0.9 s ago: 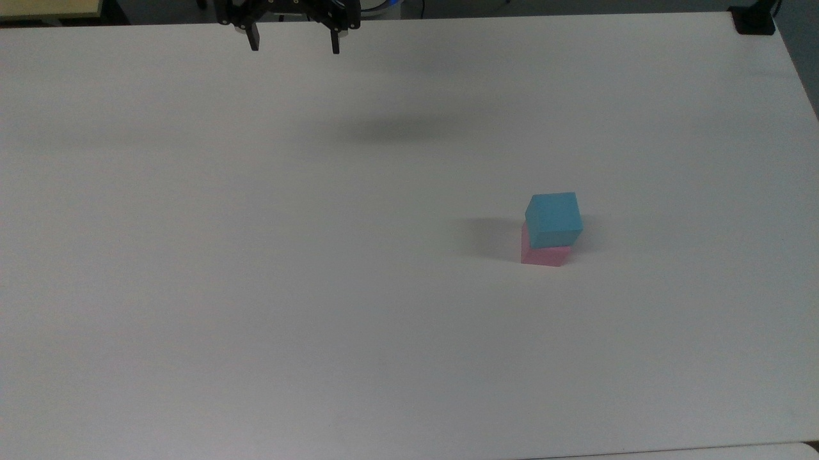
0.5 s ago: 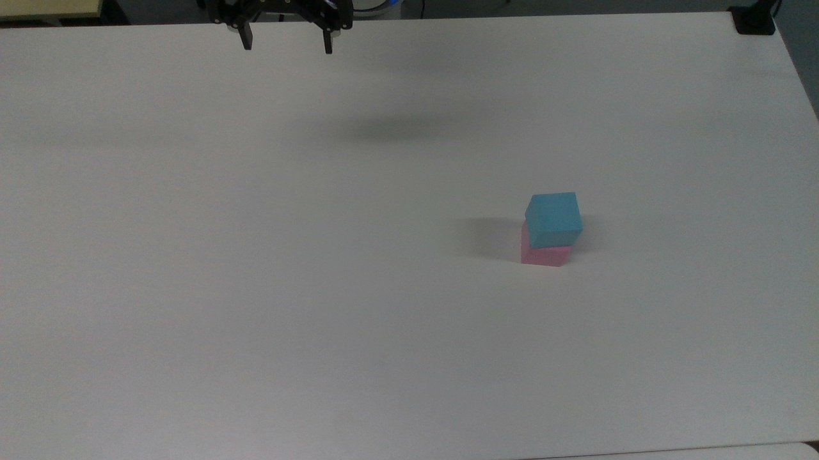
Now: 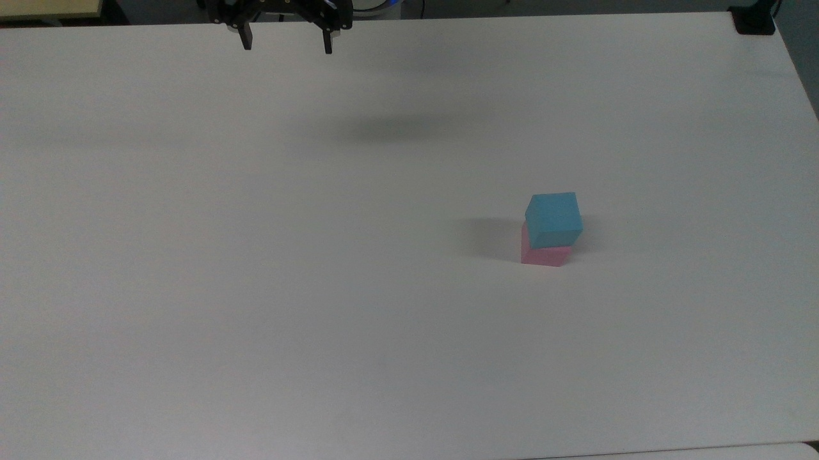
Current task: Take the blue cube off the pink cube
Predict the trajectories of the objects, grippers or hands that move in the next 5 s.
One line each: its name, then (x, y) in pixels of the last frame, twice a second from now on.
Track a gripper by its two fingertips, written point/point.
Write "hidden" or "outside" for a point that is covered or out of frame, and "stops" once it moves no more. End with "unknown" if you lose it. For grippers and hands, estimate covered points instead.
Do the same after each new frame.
blue cube: (554, 220) (554, 220) (554, 220) (554, 220) (553, 220) (549, 220) (497, 228) (367, 247) (328, 257) stops
gripper: (253, 43)/(327, 49) (330, 84)/(401, 87) (453, 143)/(519, 145) (515, 198)/(577, 200) (525, 203)/(586, 204) (526, 210)/(571, 211) (505, 213)/(543, 214) (336, 237)/(374, 235) (296, 243)/(349, 244) (280, 190)/(346, 193) (254, 63)/(328, 71)

